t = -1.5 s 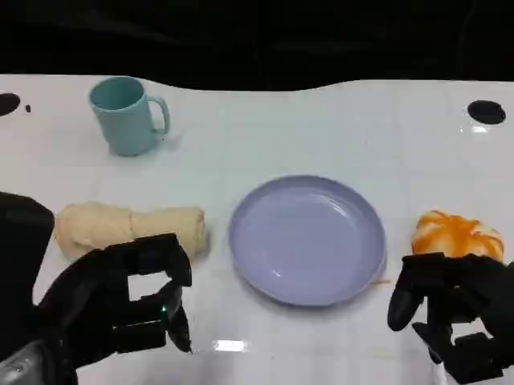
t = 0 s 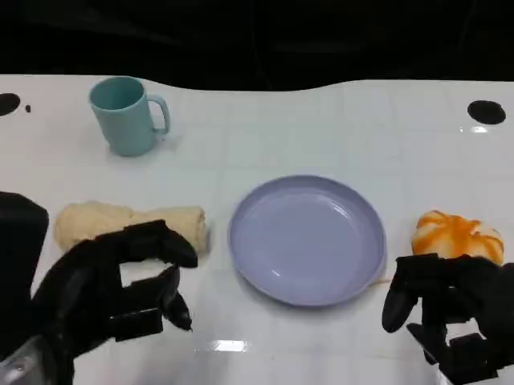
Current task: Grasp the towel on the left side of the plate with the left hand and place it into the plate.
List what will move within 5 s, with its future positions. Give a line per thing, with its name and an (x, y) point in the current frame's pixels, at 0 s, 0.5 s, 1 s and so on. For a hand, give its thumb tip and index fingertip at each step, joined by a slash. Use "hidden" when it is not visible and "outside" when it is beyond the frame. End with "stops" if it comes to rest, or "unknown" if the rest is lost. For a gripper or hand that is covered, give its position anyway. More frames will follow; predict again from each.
rolled beige towel: (131, 231) (131, 231) (133, 223) (135, 221) (135, 219) (133, 213) (128, 225) (136, 223) (170, 199) (236, 202) (294, 228)
left black robot hand: (189, 328)/(194, 264) (193, 289)/(198, 202) (169, 261)/(192, 179) (156, 253)/(177, 184) (149, 246)/(169, 198) (146, 240)/(165, 195) (144, 242)/(155, 208) (147, 242)/(163, 204) (169, 225)/(190, 175) (229, 229)/(258, 177) (281, 252)/(320, 197)
right black robot hand: (408, 326)/(389, 330) (403, 324)/(383, 328) (398, 321)/(379, 326) (396, 322)/(377, 327) (396, 324)/(376, 329) (397, 326)/(377, 330) (398, 329)/(378, 334) (401, 328)/(381, 332) (400, 326)/(381, 330) (396, 327)/(376, 330) (395, 325)/(375, 329)

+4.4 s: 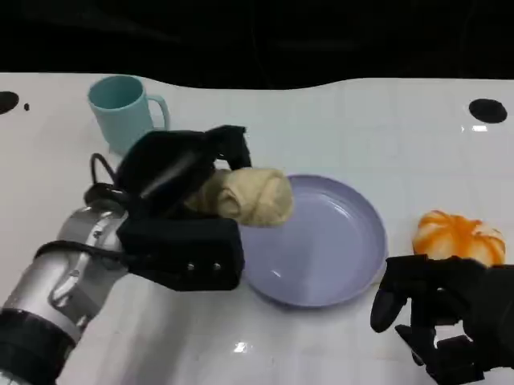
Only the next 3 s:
rolled beige towel: (222, 197) (292, 222) (305, 253) (305, 239) stops
left black robot hand: (216, 224)/(243, 172) (280, 250)/(315, 197) (285, 257)/(342, 197) (277, 239)/(309, 175) (227, 256)/(254, 209) (191, 312)/(196, 256) (187, 344)/(180, 276)

